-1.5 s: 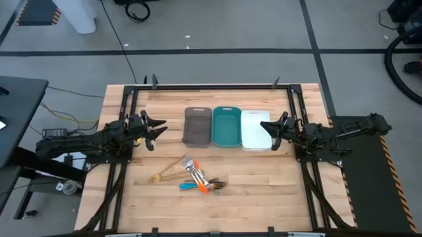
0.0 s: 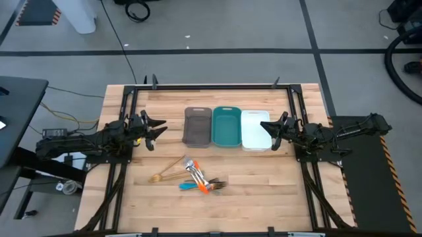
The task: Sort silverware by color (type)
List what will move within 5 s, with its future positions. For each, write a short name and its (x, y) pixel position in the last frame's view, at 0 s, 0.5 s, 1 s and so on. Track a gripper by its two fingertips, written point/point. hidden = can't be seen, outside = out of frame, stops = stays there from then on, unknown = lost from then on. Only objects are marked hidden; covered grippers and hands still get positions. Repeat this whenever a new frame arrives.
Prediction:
robot's left gripper: (166, 122)/(168, 127) (166, 122)/(168, 127) (166, 122)/(168, 127) (164, 118)/(165, 124) (162, 116)/(164, 122) (171, 120)/(172, 125) (176, 126)/(177, 133) (176, 130)/(177, 137) (178, 136)/(178, 143) (183, 144)/(183, 151) (183, 148)/(183, 155)
robot's right gripper: (260, 123)/(260, 122) (260, 123)/(260, 122) (260, 123)/(260, 122) (261, 121)/(261, 120) (261, 121)/(261, 120) (258, 121)/(258, 121) (245, 122)/(245, 122) (230, 125)/(230, 125) (217, 130)/(217, 130) (206, 138)/(206, 138) (204, 144)/(204, 144)

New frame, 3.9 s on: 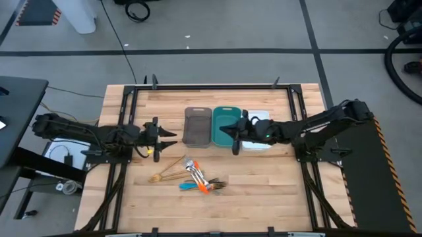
robot's left gripper: (177, 136)/(178, 142) (182, 144)/(182, 150) (184, 147)/(183, 154) (182, 153)/(181, 160) (184, 151)/(183, 158) (178, 151)/(178, 158) stops
robot's right gripper: (219, 129)/(219, 129) (206, 138)/(206, 138) (204, 143)/(204, 143) (204, 155)/(204, 155) (192, 168)/(192, 167) (190, 173)/(190, 172) (199, 177)/(201, 172) (198, 181)/(200, 176) (203, 181)/(206, 176) stops

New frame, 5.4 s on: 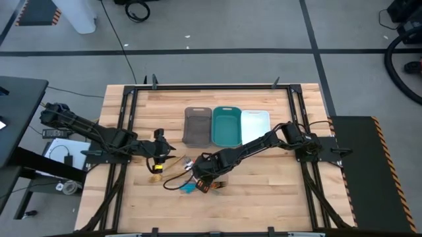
robot's right gripper: (204, 179)/(206, 176) (205, 178)/(207, 176) (205, 177)/(207, 175) (206, 175)/(206, 175) (207, 175)/(208, 173) (204, 177)/(206, 174) (205, 175)/(208, 171) (209, 167)/(211, 163) (200, 176)/(201, 172) (193, 179)/(194, 175) (192, 176)/(193, 172)

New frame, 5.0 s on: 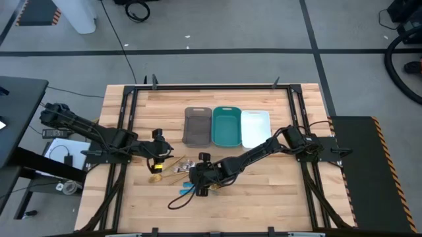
orange-handled fork: (202, 169) (202, 169) (202, 168) (202, 167) (202, 167) (202, 167) (202, 166) (202, 165) (204, 162) (209, 157) (217, 150)
robot's right gripper: (192, 176)/(193, 172) (194, 176)/(194, 172) (196, 175)/(197, 171) (196, 174)/(197, 172) (197, 173)/(197, 173) (196, 172)/(196, 172) (197, 169)/(197, 169) (201, 166)/(201, 166) (207, 160)/(207, 159) (214, 152)/(214, 152) (220, 145)/(220, 144)

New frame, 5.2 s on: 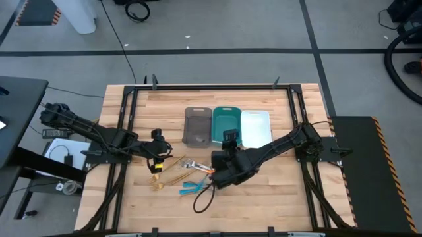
orange-handled fork: (220, 147) (234, 133) (245, 123) (251, 122) (256, 126) (257, 130) (257, 132) stops
robot's right gripper: (224, 141)/(224, 141) (235, 129)/(235, 129) (252, 119)/(252, 118) (259, 123)/(260, 122) (262, 127)/(262, 126) (260, 130)/(261, 130) (259, 133)/(259, 132) (258, 134)/(259, 133) (258, 134)/(259, 134) (257, 136)/(258, 136) (257, 138)/(257, 138)

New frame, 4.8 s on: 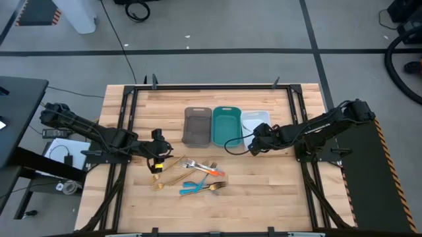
robot's right gripper: (257, 138)/(257, 138) (257, 138)/(258, 137) (256, 138)/(259, 136) (254, 135)/(257, 133) (247, 128)/(249, 126) (239, 126)/(241, 123) (232, 127)/(234, 123) (224, 132)/(225, 127) (218, 139)/(218, 134) (215, 143)/(215, 138) (204, 145)/(204, 141)

